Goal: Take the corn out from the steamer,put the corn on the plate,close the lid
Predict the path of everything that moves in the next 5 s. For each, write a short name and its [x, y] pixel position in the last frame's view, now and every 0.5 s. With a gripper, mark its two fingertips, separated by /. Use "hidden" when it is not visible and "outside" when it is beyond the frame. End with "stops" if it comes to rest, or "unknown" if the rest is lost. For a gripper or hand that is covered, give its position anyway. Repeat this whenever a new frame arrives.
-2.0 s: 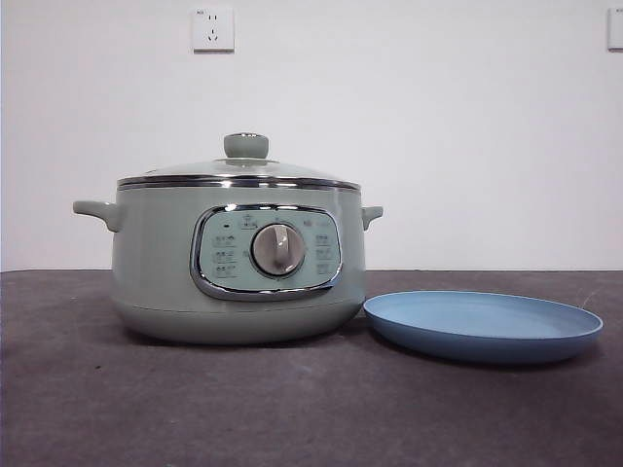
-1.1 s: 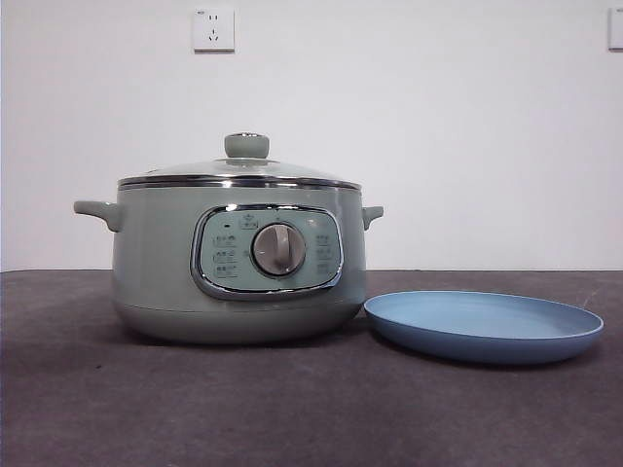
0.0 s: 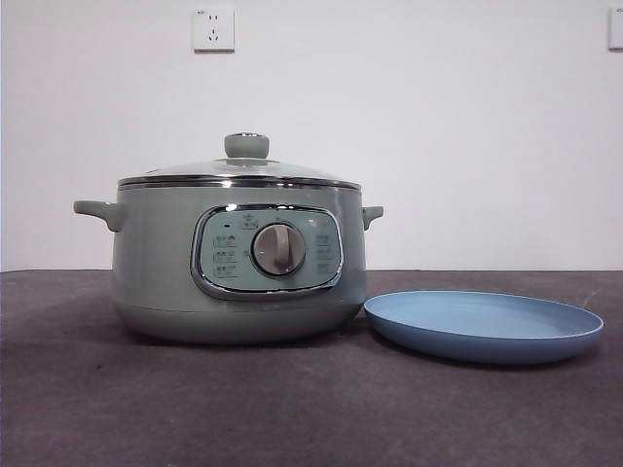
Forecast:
glass lid with green knob: [239, 166] [239, 166] [239, 166] [239, 166] [239, 166] [239, 166] [239, 166] [235, 151] [203, 91] [141, 4] hidden
left gripper: outside outside [129, 40]/[192, 20] [188, 102]/[249, 77] [214, 142]/[274, 130] [226, 160]/[276, 155] [237, 159]/[273, 156] [237, 139]/[268, 135] [231, 109]/[262, 104] outside outside
right gripper: outside outside outside outside outside outside outside outside outside [445, 1]/[505, 9] [312, 38]/[383, 107]

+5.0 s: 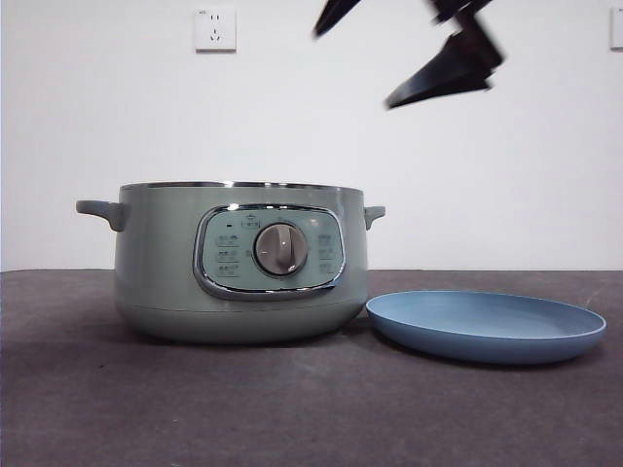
glass lid with green knob: hidden hidden hidden hidden hidden hidden hidden hidden hidden [150, 15] [189, 57]
yellow corn cob: hidden hidden hidden hidden [258, 93] [429, 95] [471, 228] [486, 303] [492, 312] stops
right gripper: [315, 35]/[386, 105] [224, 111]/[305, 148] [213, 214]/[301, 230] [226, 260]/[271, 265] [234, 123]/[270, 118] [403, 104]/[441, 86] [442, 232]/[478, 221] [456, 306]/[490, 297] [454, 310]/[513, 311] [468, 177]/[556, 194] [522, 58]/[621, 87]

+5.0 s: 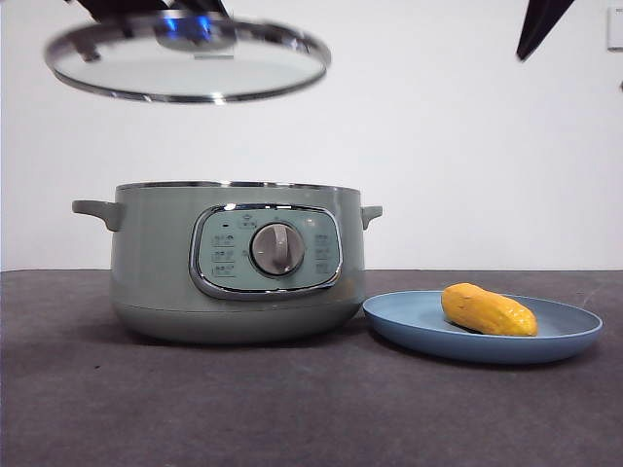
glass lid with green knob: [188, 54] [224, 122] [234, 157] [236, 158] [240, 166] stops
left gripper: [191, 31]/[230, 21] [223, 104]/[257, 98] [235, 148]/[268, 144] [237, 149]/[270, 145] [242, 158]/[274, 154] [242, 158]/[273, 155] [235, 160]/[281, 155] [215, 122]/[272, 111] [181, 70]/[241, 47] outside outside
right gripper: [522, 58]/[621, 88] [534, 45]/[621, 83] [524, 40]/[621, 85] [524, 40]/[621, 85] [524, 40]/[621, 85] [524, 40]/[621, 85] [524, 40]/[621, 85] [524, 40]/[621, 85] [519, 30]/[609, 86] [522, 18]/[594, 89] [556, 45]/[589, 80]

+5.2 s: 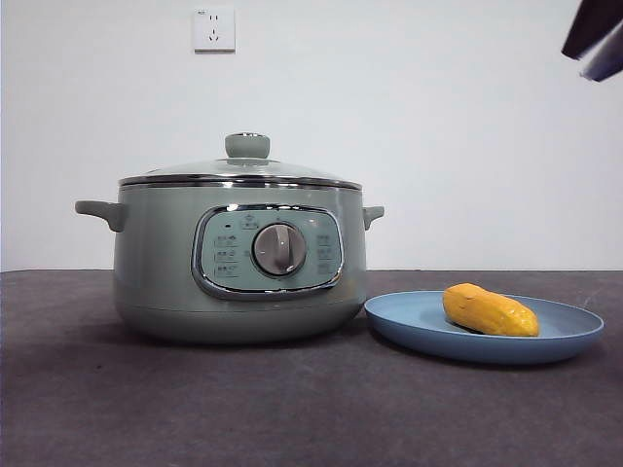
right gripper: [568, 54]/[587, 77] [580, 68]/[574, 67] [580, 68]/[574, 67] [580, 68]/[574, 67] [580, 68]/[574, 67] [580, 68]/[574, 67] [580, 68]/[574, 67] [580, 68]/[574, 67] [585, 49]/[580, 48] [593, 21]/[588, 21] outside

